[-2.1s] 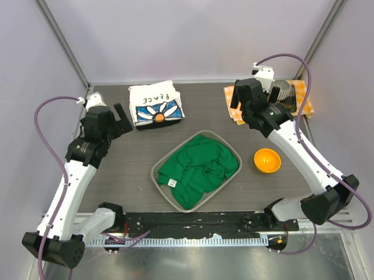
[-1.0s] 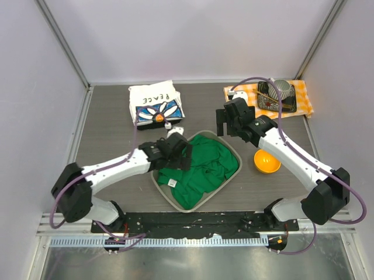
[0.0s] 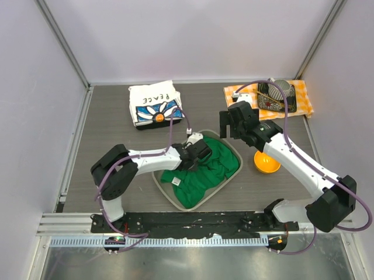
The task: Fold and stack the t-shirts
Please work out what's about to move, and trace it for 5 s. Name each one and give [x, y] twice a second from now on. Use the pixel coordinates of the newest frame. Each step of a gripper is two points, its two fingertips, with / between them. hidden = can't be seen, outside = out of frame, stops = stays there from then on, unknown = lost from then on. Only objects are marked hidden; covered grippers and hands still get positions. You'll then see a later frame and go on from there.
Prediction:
green t-shirt: [199, 170] [186, 151] [138, 145] [116, 145] [105, 156] [118, 160] [126, 162] [131, 163] [135, 163] [137, 164] [146, 169]
gray plastic bin: [198, 170] [192, 174] [190, 172] [178, 143] [191, 133] [220, 99] [225, 86] [216, 86] [216, 87] [217, 92] [217, 92]
robot's left gripper: [188, 166]/[189, 166] [174, 138]/[175, 138] [121, 129]/[121, 129] [95, 130]/[96, 129] [87, 136]/[87, 135] [101, 139]/[102, 138] [112, 142]/[113, 142] [119, 142]/[119, 142] [125, 143]/[125, 143] [127, 144]/[127, 144] [143, 151]/[143, 151]
robot's right gripper: [224, 131]/[246, 129] [224, 138]/[245, 137] [215, 148]/[234, 146] [215, 144]/[216, 144] [231, 130]/[233, 130] [264, 95]/[267, 95] [255, 93]/[257, 93] [250, 93]/[252, 94] [249, 93]/[256, 94] [249, 86]/[266, 90] [251, 99]/[273, 107]

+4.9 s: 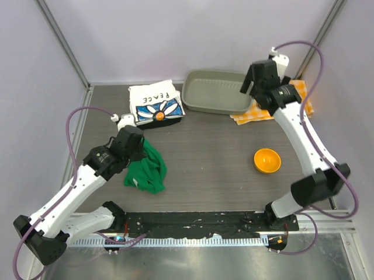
green t-shirt: [146, 167] [147, 170] [148, 171] [148, 171] [148, 171] [148, 171] [149, 172] [149, 173] [149, 173] [149, 173] [177, 177]
orange bowl: [267, 161] [267, 161] [267, 161] [266, 162] [277, 135] [277, 116] [270, 103] [269, 97] stops
robot's left gripper: [141, 150]/[141, 150] [148, 160]/[148, 160] [146, 161]/[146, 160] [145, 161]/[145, 161] [145, 162]/[146, 162] [145, 162]/[145, 162] [145, 162]/[145, 162] [145, 163]/[146, 163] [145, 163]/[146, 163] [145, 162]/[145, 162] [192, 162]/[192, 162]
robot's right gripper: [249, 88]/[271, 95] [246, 149]/[266, 157] [246, 156]/[262, 161] [253, 159]/[253, 159] [265, 127]/[266, 128] [266, 109]/[266, 110] [260, 99]/[261, 100] [260, 92]/[261, 92] [256, 94]/[261, 96] [252, 81]/[269, 89] [238, 95]/[260, 102]

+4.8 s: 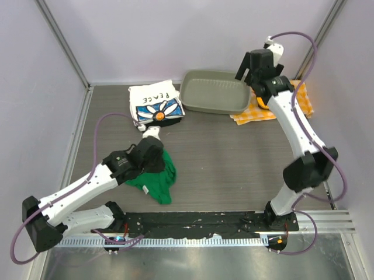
green t-shirt: [153, 176] [218, 180] [219, 191] [219, 191] [219, 191] [219, 191] [219, 190] [218, 186] [208, 132] [205, 157] [204, 173]
robot's left gripper: [163, 164]/[164, 164] [189, 166]/[202, 169] [156, 176]/[178, 179] [169, 180]/[184, 180] [179, 176]/[189, 176] [183, 183]/[190, 183] [177, 189]/[190, 189] [191, 185]/[191, 185] [156, 127]/[156, 127] [145, 160]/[145, 160] [152, 153]/[157, 153]
robot's right gripper: [243, 74]/[264, 82] [243, 109]/[265, 115] [235, 121]/[258, 124] [234, 135]/[257, 135] [236, 136]/[259, 136] [237, 171]/[255, 173] [244, 178]/[245, 179] [246, 170]/[247, 170] [254, 115]/[254, 116] [252, 126]/[269, 130] [243, 132]/[267, 136]

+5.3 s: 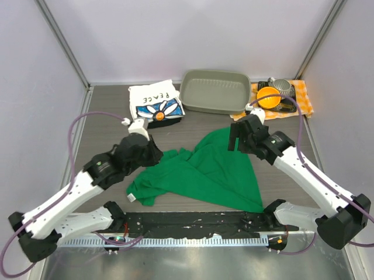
robot's left gripper: [160, 153]/[162, 152] [152, 153]/[152, 153] [155, 152]/[155, 152] [156, 155]/[156, 155] [156, 155]/[156, 155] [156, 151]/[156, 151] [157, 147]/[157, 147] [157, 146]/[157, 146] [158, 143]/[158, 143] [157, 143]/[157, 143] [155, 146]/[155, 146]
robot's right gripper: [232, 145]/[252, 146] [238, 168]/[253, 170] [244, 189]/[257, 191] [242, 198]/[255, 198] [240, 200]/[254, 198] [239, 204]/[253, 201] [239, 200]/[252, 199] [237, 203]/[250, 202] [239, 197]/[252, 197] [243, 201]/[245, 201] [241, 185]/[241, 185]

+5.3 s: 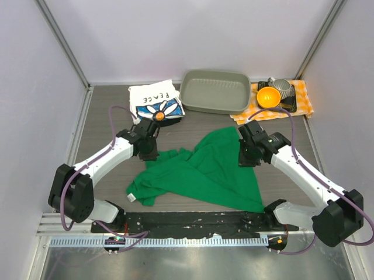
green t-shirt: [203, 171] [203, 171] [203, 171] [201, 170] [190, 164] [180, 157] [174, 153] stops
robot's left gripper: [155, 159]/[155, 159] [144, 156]/[157, 153] [145, 154]/[153, 152] [148, 151]/[148, 151] [107, 119]/[107, 119] [112, 128]/[112, 128] [104, 127]/[114, 120] [138, 129]/[142, 127] [132, 121]/[137, 119] [133, 126]/[138, 125] [138, 130]/[140, 129]
robot's right gripper: [240, 165]/[240, 165] [239, 163]/[239, 163] [240, 167]/[240, 167] [238, 167]/[239, 168] [228, 167]/[248, 169] [216, 185]/[235, 182] stops

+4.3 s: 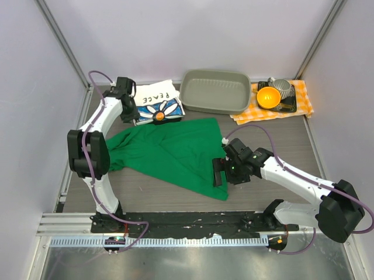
green t-shirt: [174, 153] [174, 153] [174, 153] [174, 153] [174, 153] [173, 153] [166, 149] [166, 150] [169, 152] stops
robot's left gripper: [131, 121]/[136, 120] [136, 130]/[140, 128] [139, 130]/[139, 130] [130, 125]/[130, 125] [130, 126]/[130, 126] [131, 127]/[131, 127] [117, 87]/[117, 87] [129, 132]/[138, 128] [140, 136]/[148, 134] [139, 129]/[147, 128] [144, 134]/[152, 134]
robot's right gripper: [214, 185]/[233, 183] [214, 186]/[233, 184] [216, 187]/[235, 186] [216, 190]/[231, 189] [215, 196]/[227, 195] [222, 195]/[222, 195] [224, 139]/[224, 139] [231, 146]/[231, 146] [230, 161]/[231, 160] [227, 161]/[227, 161] [225, 163]/[225, 163]

